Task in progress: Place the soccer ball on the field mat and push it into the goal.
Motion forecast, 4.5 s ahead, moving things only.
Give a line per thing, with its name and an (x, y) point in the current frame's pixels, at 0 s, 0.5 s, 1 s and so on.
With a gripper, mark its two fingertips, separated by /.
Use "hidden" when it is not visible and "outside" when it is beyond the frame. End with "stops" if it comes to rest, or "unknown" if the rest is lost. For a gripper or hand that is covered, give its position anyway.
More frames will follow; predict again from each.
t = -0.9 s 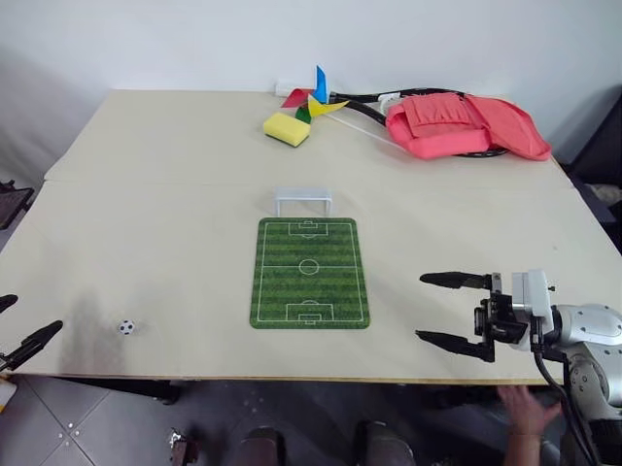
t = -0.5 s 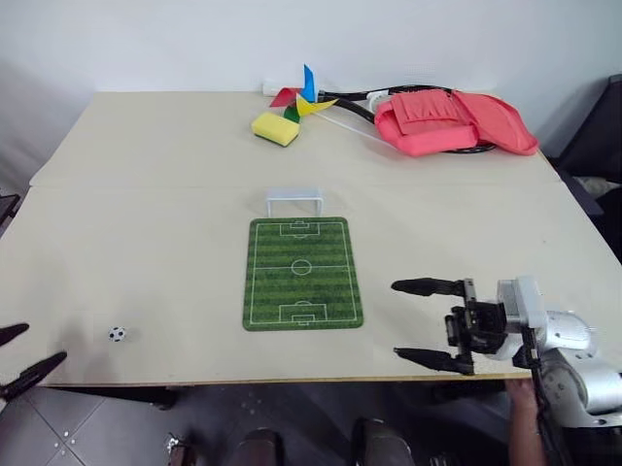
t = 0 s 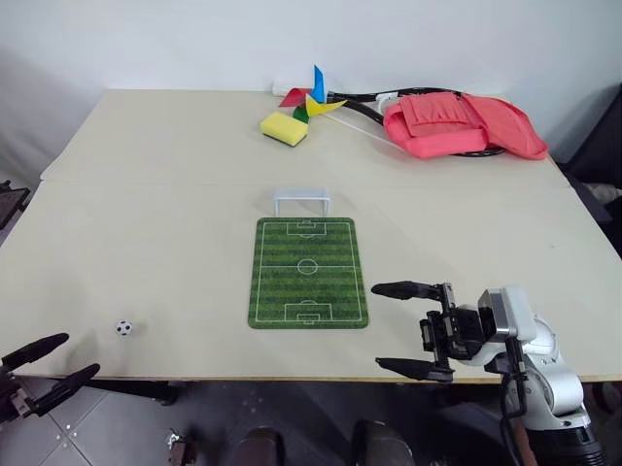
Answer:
small black and white soccer ball: (123, 328) (123, 330) (151, 315) (264, 267) (306, 304) (316, 312) stops
left gripper: (68, 336)/(99, 366) (115, 310)/(141, 334) (160, 304)/(169, 315) (274, 257)/(279, 274) (316, 297)/(319, 314) (327, 296)/(330, 327) (307, 274)/(313, 311) (236, 326)/(239, 339) (287, 330)/(290, 337) (321, 321)/(325, 328)
right gripper: (371, 289)/(375, 360) (373, 299)/(377, 367) (385, 297)/(386, 362) (441, 288)/(430, 349) (457, 299)/(440, 356) (451, 297)/(433, 353) (445, 296)/(429, 352) (457, 295)/(444, 350) (453, 304)/(443, 359) (441, 313)/(434, 370)

